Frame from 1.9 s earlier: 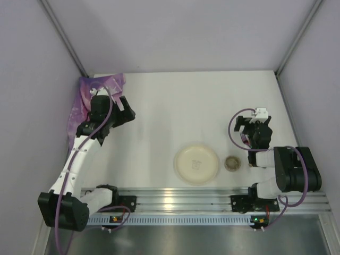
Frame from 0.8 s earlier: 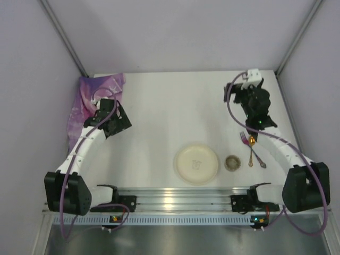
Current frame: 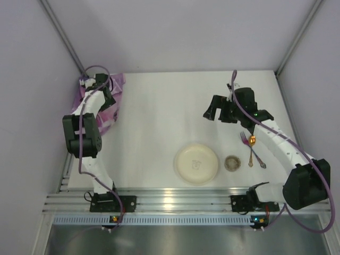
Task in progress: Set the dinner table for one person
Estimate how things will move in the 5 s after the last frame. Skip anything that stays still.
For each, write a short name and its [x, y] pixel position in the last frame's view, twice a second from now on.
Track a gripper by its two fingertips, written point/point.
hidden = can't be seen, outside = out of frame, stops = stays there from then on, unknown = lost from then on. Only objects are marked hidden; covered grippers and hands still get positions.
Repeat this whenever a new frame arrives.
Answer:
purple Elsa placemat: [96, 106] [97, 107] [114, 110] [160, 132] [161, 133] [161, 133] [161, 133] [167, 124] [184, 115] stops
robot's left gripper: [93, 116]/[107, 107] [103, 114]/[106, 113] [134, 115]/[134, 115] [152, 123]/[167, 122] [136, 130]/[153, 127] [129, 155]/[144, 148] [125, 164]/[135, 156] [137, 138]/[137, 138] [138, 119]/[138, 119] [126, 120]/[135, 117] [121, 111]/[136, 104]
robot's right gripper: [204, 115]/[220, 117] [205, 122]/[222, 122] [205, 119]/[222, 120] [200, 112]/[216, 115] [191, 95]/[206, 99] [190, 100]/[204, 102] [187, 108]/[190, 109] [203, 110]/[203, 110] [229, 119]/[229, 119] [231, 123]/[231, 123] [225, 123]/[237, 127]

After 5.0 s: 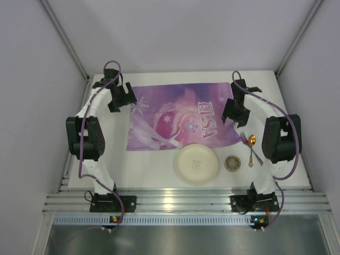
purple Elsa placemat: [183, 116] [183, 116] [184, 117] [187, 118] [189, 119] [191, 119] [192, 119] [192, 119] [188, 118] [182, 118] [177, 119]
iridescent purple fork: [252, 150] [252, 150] [254, 151] [256, 153] [258, 154] [260, 152] stops
robot's left gripper: [121, 111]/[136, 104] [159, 154]/[175, 155] [162, 154]/[177, 155] [162, 153]/[177, 153] [164, 151]/[179, 151] [163, 151]/[177, 152] [158, 138]/[173, 139] [132, 123]/[145, 120] [144, 120]/[144, 120] [128, 118]/[128, 118] [119, 124]/[134, 117]
robot's right gripper: [225, 123]/[237, 127] [231, 126]/[231, 127] [230, 138]/[230, 138] [230, 137]/[241, 141] [241, 147]/[241, 147] [245, 144]/[249, 145] [241, 134]/[243, 135] [236, 125]/[242, 129] [240, 127]/[246, 130] [237, 129]/[238, 129] [225, 118]/[226, 118]

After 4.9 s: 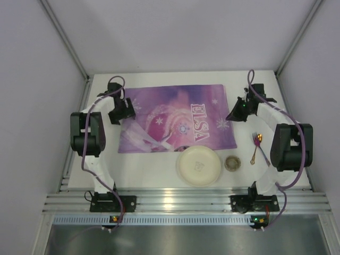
cream plate: [199, 166] [199, 166] [199, 166] [197, 147] [183, 126] [174, 121] stops
small brown cup: [232, 163] [232, 163] [232, 163] [232, 163] [232, 163] [232, 163] [232, 163] [235, 132] [224, 96] [213, 90] [208, 97]
robot's left gripper: [120, 123]/[133, 118] [160, 130]/[175, 130] [176, 157]/[189, 161] [184, 153]/[184, 153] [156, 115]/[156, 115] [150, 125]/[165, 122] [146, 116]/[162, 112] [143, 119]/[159, 115] [136, 125]/[153, 121] [135, 128]/[152, 124] [136, 128]/[153, 125]
robot's right gripper: [226, 119]/[227, 119] [223, 121]/[224, 122] [227, 125]/[236, 131] [233, 134]/[244, 140] [230, 144]/[244, 151] [237, 151]/[250, 157] [238, 167]/[246, 171] [242, 149]/[242, 149] [228, 93]/[228, 93] [215, 98]/[216, 99] [207, 98]/[218, 103]

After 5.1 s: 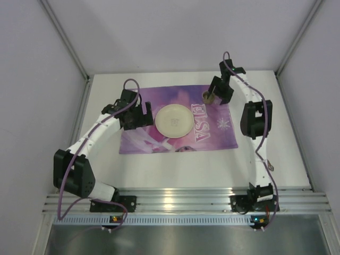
iridescent purple fork: [262, 152] [262, 152] [262, 152] [262, 152] [262, 151] [262, 150] [255, 143] [246, 130] stops
gold spoon: hidden [256, 148] [256, 148] [256, 148] [256, 148] [257, 147] [254, 142] [246, 129] stops
robot's left gripper: [136, 127]/[153, 124] [145, 132]/[162, 130] [149, 141]/[165, 139] [147, 145]/[163, 143] stops
robot's right gripper: [209, 98]/[221, 104] [270, 130]/[283, 146] [261, 147]/[274, 161] [255, 146]/[269, 155] [254, 147]/[266, 154] [257, 144]/[264, 147] [256, 141]/[257, 141] [244, 126]/[249, 127] [246, 130]/[251, 131] [243, 137]/[248, 138] [243, 134]/[246, 135]

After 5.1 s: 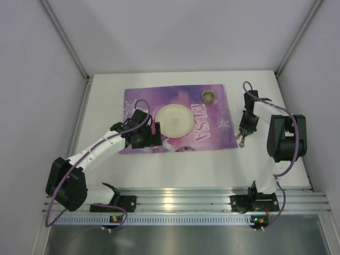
iridescent purple fork: [246, 129] [248, 127] [247, 122] [238, 117] [235, 117] [219, 119] [151, 108] [145, 123] [144, 125] stops
robot's left gripper: [144, 146]/[162, 144] [148, 141]/[166, 140] [186, 134]/[198, 135] [215, 132]/[224, 132] [226, 132]/[231, 132] [217, 134]/[217, 134] [152, 121]/[152, 121] [146, 134]/[146, 134] [141, 138]/[144, 134] [134, 138]/[145, 129] [131, 134]/[142, 125]
robot's right gripper: [244, 134]/[247, 135] [246, 135]/[247, 135] [244, 121]/[245, 121] [236, 122]/[236, 122] [232, 122]/[233, 122] [223, 109]/[239, 119] [223, 105]/[240, 114] [222, 111]/[239, 120] [233, 124]/[250, 134] [240, 130]/[256, 138] [243, 124]/[252, 129]

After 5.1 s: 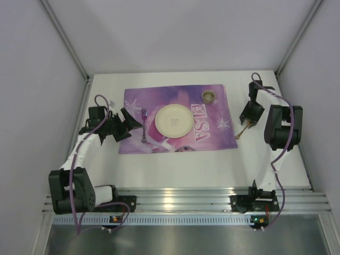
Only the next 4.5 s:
gold spoon: [245, 129] [244, 126] [236, 120] [204, 123] [202, 120] stops
robot's left gripper: [131, 135]/[142, 125] [131, 135]/[142, 126] [130, 133]/[141, 124] [129, 134]/[140, 126] [127, 137]/[139, 128] [126, 137]/[138, 128] [106, 130]/[122, 121] [101, 139]/[118, 135] [110, 129]/[126, 127] [113, 124]/[129, 123]
robot's right gripper: [243, 125]/[249, 127] [246, 125]/[246, 125] [228, 108]/[229, 108] [204, 122]/[204, 122] [201, 119]/[201, 119] [198, 119]/[204, 119] [208, 100]/[221, 100] [222, 129]/[242, 128] [219, 125]/[238, 121] [214, 118]/[232, 116]

